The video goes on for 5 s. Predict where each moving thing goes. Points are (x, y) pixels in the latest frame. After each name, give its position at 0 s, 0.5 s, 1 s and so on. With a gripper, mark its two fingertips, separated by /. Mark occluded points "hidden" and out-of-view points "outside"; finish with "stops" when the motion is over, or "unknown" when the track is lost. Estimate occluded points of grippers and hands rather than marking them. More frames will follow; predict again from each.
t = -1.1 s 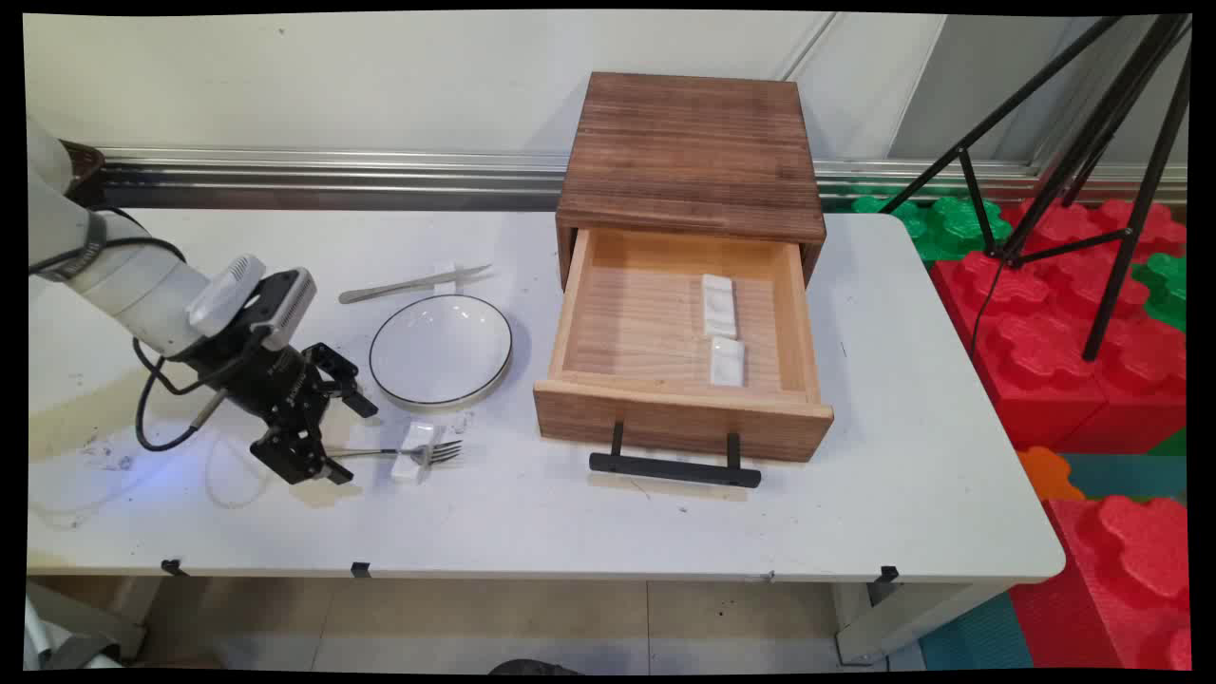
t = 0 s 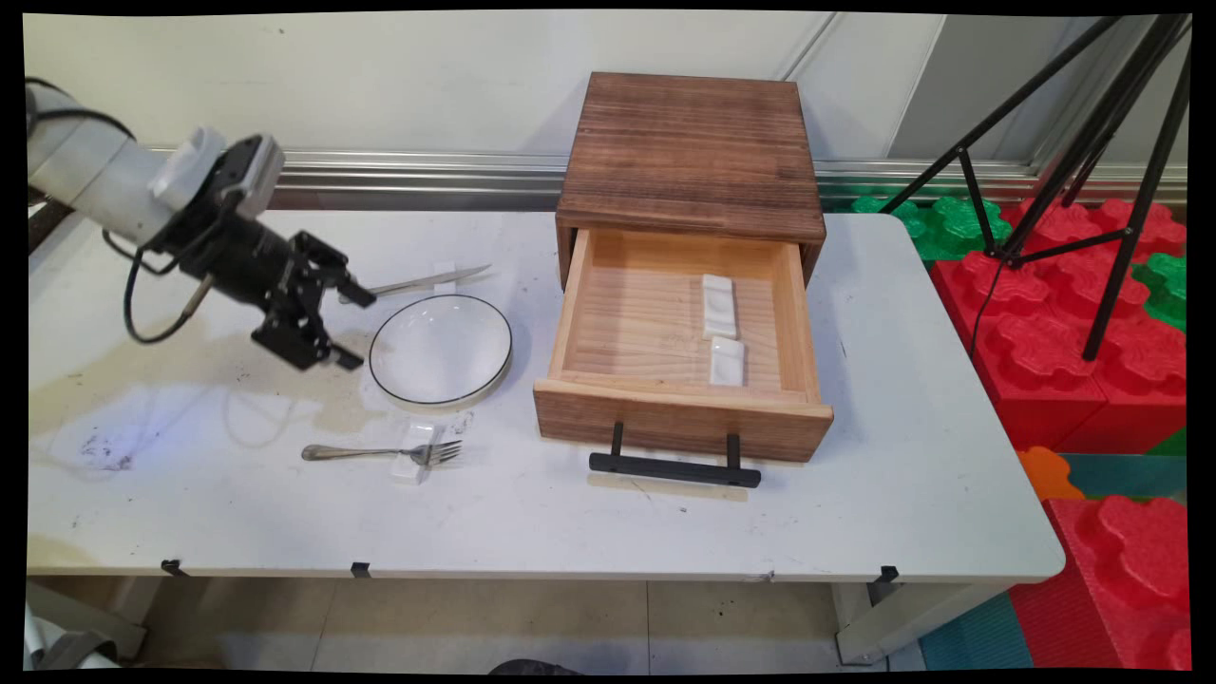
silver table knife: (416, 283) (416, 283) (416, 283) (416, 283) (416, 283) (416, 283) (416, 283) (415, 283) (413, 281) (413, 271) (417, 251)
black robot gripper: (357, 365)/(371, 300) (372, 341)/(376, 282) (387, 317)/(381, 264) (398, 297)/(382, 250) (402, 289)/(384, 244) (406, 286)/(389, 240) (406, 290)/(393, 243) (406, 293)/(399, 256) (406, 287)/(405, 269) (403, 277)/(406, 268) (405, 259)/(408, 249)

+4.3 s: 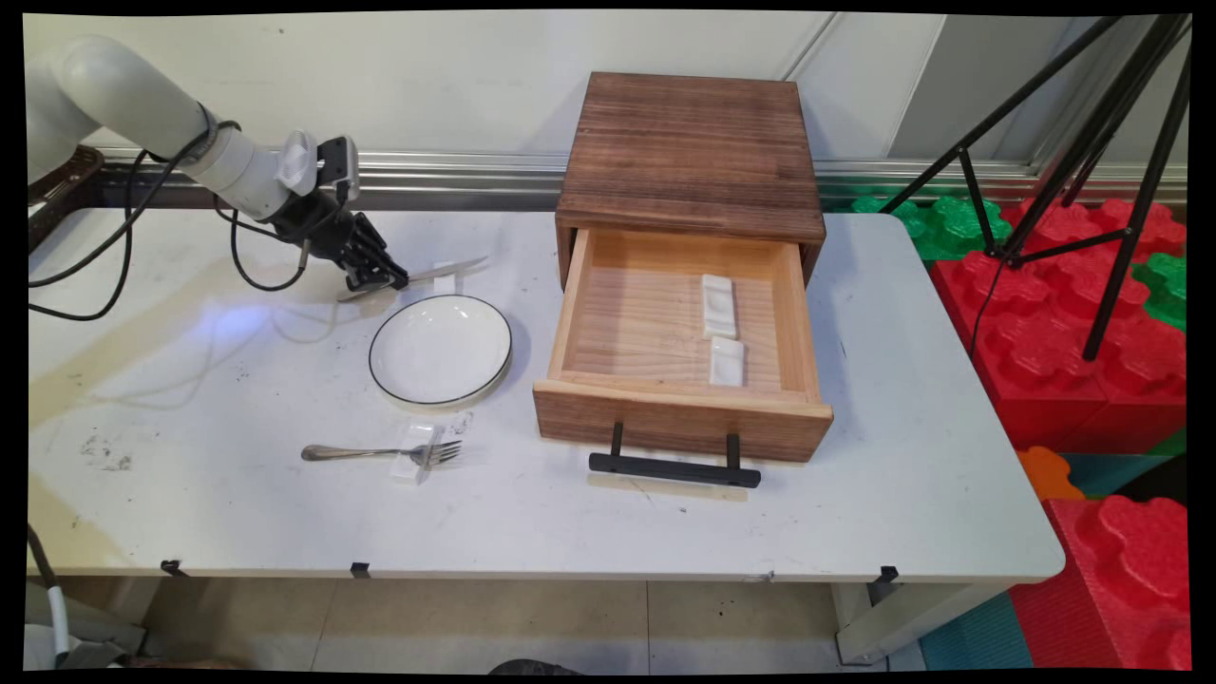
silver table knife: (412, 277) (416, 258) (419, 239) (426, 219) (494, 206) (561, 193) (634, 202) (680, 230) (701, 264) (699, 284) (692, 296)
black robot gripper: (403, 283)/(405, 274) (405, 265)/(407, 255) (407, 247)/(410, 237) (413, 229)/(417, 219) (478, 216)/(482, 206) (543, 202)/(548, 193) (615, 213)/(621, 202) (662, 241)/(667, 230) (686, 272)/(692, 262) (683, 294)/(688, 282) (676, 306)/(680, 295)

